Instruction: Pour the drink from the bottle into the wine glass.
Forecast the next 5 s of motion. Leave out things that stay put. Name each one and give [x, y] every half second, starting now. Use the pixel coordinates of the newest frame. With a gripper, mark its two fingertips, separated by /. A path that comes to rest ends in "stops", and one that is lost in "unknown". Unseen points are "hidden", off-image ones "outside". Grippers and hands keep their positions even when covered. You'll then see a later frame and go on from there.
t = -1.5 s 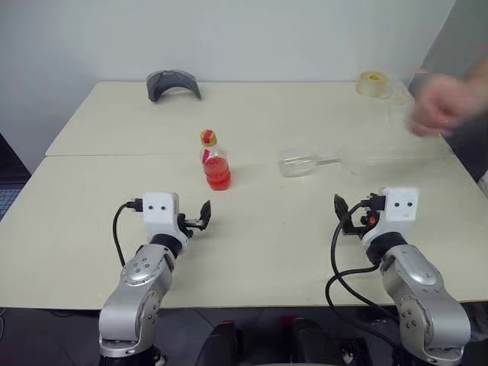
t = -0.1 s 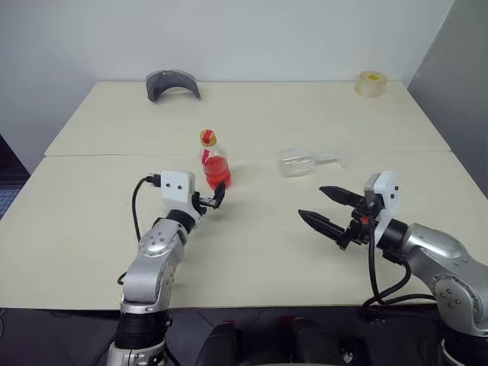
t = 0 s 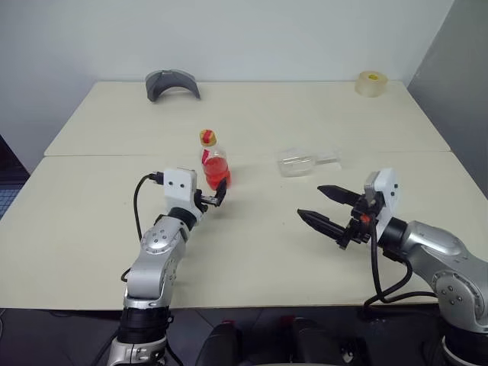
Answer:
plastic bottle of red drink: [216, 164] [217, 163] [217, 163] [220, 161] [236, 159] [253, 156] [263, 158] [263, 163] [255, 179] [249, 200] [221, 182]
yellow and red bottle cap: [208, 137] [209, 137] [210, 136] [213, 134] [233, 130] [252, 127] [264, 128] [263, 132] [256, 149] [251, 167] [217, 149]
left gripper: [185, 175]/[225, 178] [192, 167]/[231, 170] [198, 159]/[236, 162] [205, 151]/[242, 154] [224, 149]/[255, 155] [242, 148]/[269, 156] [255, 149]/[280, 160] [258, 152]/[282, 164] [257, 165]/[278, 181] [258, 185]/[274, 203] [226, 166]/[246, 181]
right gripper: [297, 210]/[317, 187] [297, 206]/[318, 184] [297, 203]/[319, 181] [297, 197]/[320, 178] [276, 170]/[300, 151] [254, 143]/[280, 125] [246, 132]/[269, 116] [249, 134]/[264, 120] [243, 151]/[249, 138] [242, 172]/[240, 155] [278, 161]/[287, 132]

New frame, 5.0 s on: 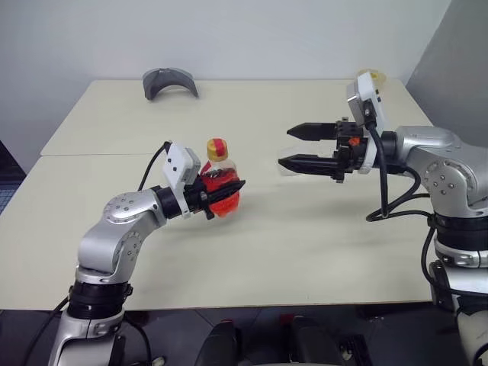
plastic bottle of red drink: [221, 182] [228, 174] [235, 166] [241, 160] [237, 170] [227, 182] [223, 177] [233, 154] [238, 151] [240, 157] [243, 158]
yellow and red bottle cap: [217, 149] [225, 141] [232, 134] [238, 128] [233, 138] [221, 148] [216, 142] [225, 120] [231, 117] [234, 123] [238, 125]
left gripper: [226, 166]/[246, 181] [231, 160]/[251, 174] [236, 154]/[257, 166] [239, 149]/[262, 160] [239, 157]/[261, 170] [233, 167]/[253, 181] [224, 162]/[246, 173] [229, 142]/[254, 150] [232, 142]/[256, 149] [236, 146]/[261, 153] [238, 148]/[264, 156]
right gripper: [278, 161]/[287, 132] [257, 150]/[272, 125] [237, 139]/[257, 117] [221, 130]/[242, 113] [223, 138]/[228, 126] [224, 154]/[223, 131] [238, 152]/[240, 116] [226, 126]/[248, 96] [216, 125]/[240, 97] [208, 119]/[234, 93] [225, 122]/[248, 94]

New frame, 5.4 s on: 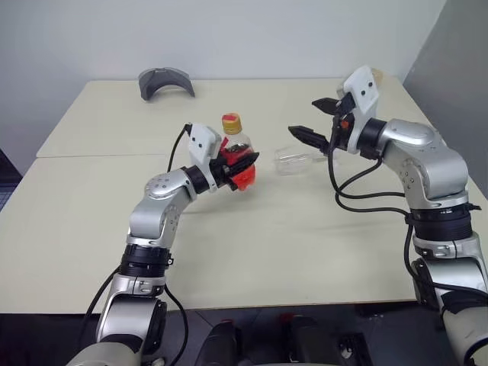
plastic bottle of red drink: [239, 156] [240, 156] [240, 156] [240, 156] [241, 154] [243, 152] [245, 150] [246, 150] [246, 159] [242, 193] [245, 193]
yellow and red bottle cap: [232, 123] [234, 123] [233, 121] [234, 122] [235, 121] [238, 118] [239, 116] [239, 115] [241, 126] [256, 124] [296, 134]
left gripper: [235, 145]/[259, 153] [237, 145]/[261, 153] [236, 144]/[261, 153] [236, 144]/[261, 153] [237, 143]/[262, 152] [240, 140]/[265, 149] [241, 140]/[267, 148] [242, 140]/[267, 148] [244, 149]/[268, 158] [245, 180]/[267, 193] [248, 180]/[269, 192]
right gripper: [288, 127]/[312, 103] [245, 119]/[268, 94] [224, 124]/[245, 96] [214, 121]/[235, 94] [230, 123]/[251, 97] [283, 134]/[303, 108] [240, 128]/[262, 103] [224, 117]/[237, 103] [226, 126]/[232, 115] [243, 133]/[245, 116] [282, 140]/[288, 126]

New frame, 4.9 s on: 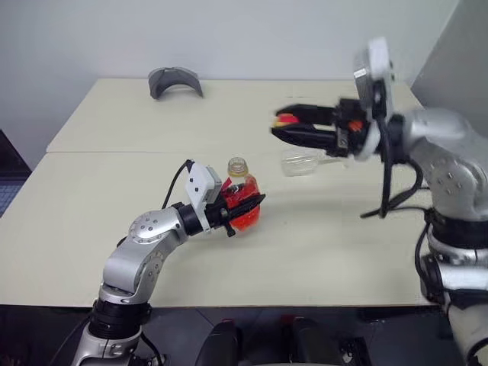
plastic bottle of red drink: [242, 196] [257, 181] [256, 180] [227, 169] [170, 155] [165, 160] [174, 166] [179, 165] stops
yellow and red bottle cap: [287, 122] [335, 183] [331, 198] [327, 207] stops
left gripper: [245, 182]/[266, 195] [259, 169]/[281, 181] [256, 167]/[279, 178] [223, 157]/[247, 164] [155, 146]/[181, 144] [148, 150]/[173, 147] [156, 156]/[184, 154] [157, 154]/[195, 153] [152, 177]/[194, 176] [165, 188]/[207, 191] [197, 182]/[232, 192]
right gripper: [271, 130]/[275, 114] [325, 179]/[340, 175] [319, 197]/[338, 191] [312, 196]/[348, 182] [257, 163]/[282, 142] [246, 162]/[269, 138] [248, 178]/[268, 152] [251, 183]/[271, 156] [252, 182]/[271, 155] [271, 183]/[293, 156] [296, 175]/[309, 149]

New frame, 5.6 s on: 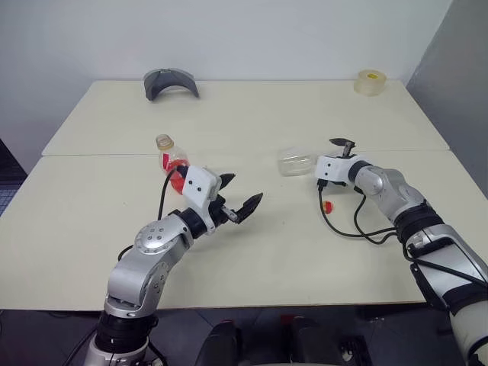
clear wine glass: [307, 162] [306, 158] [304, 154] [254, 110] [233, 139] [236, 154] [246, 159] stops
left gripper: [236, 175]/[263, 193] [234, 173]/[263, 191] [234, 174]/[263, 191] [189, 220]/[222, 225] [173, 230]/[207, 233] [171, 225]/[205, 228] [173, 215]/[207, 218] [175, 213]/[210, 217] [140, 179]/[181, 178] [146, 166]/[187, 165] [157, 163]/[197, 164]
right gripper: [326, 165]/[329, 140] [326, 159]/[328, 141] [325, 150]/[325, 141] [260, 138]/[267, 134] [235, 169]/[243, 165] [240, 182]/[250, 177] [248, 188]/[260, 181] [261, 195]/[288, 176] [284, 217]/[300, 186] [278, 210]/[296, 178] [274, 206]/[294, 175]

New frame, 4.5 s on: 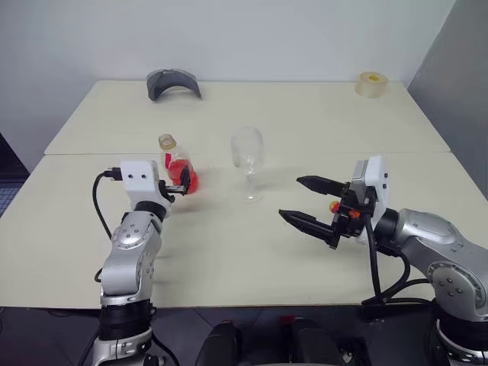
plastic bottle of red drink: [179, 165] [179, 165] [182, 162] [192, 143] [202, 124] [204, 115] [203, 112] [200, 108] [196, 103] [194, 100] [195, 95]
left gripper: [146, 166]/[187, 165] [157, 163]/[197, 164] [170, 152]/[207, 153] [182, 133]/[215, 138] [195, 114]/[222, 123] [202, 103]/[220, 118] [205, 98]/[211, 120] [208, 93]/[202, 118] [208, 91]/[196, 114] [207, 90]/[193, 111] [210, 85]/[193, 105]
right gripper: [278, 210]/[296, 178] [274, 206]/[294, 175] [272, 201]/[293, 171] [266, 179]/[289, 151] [260, 158]/[285, 132] [253, 148]/[278, 122] [246, 149]/[271, 123] [243, 150]/[268, 123] [243, 152]/[267, 125] stops

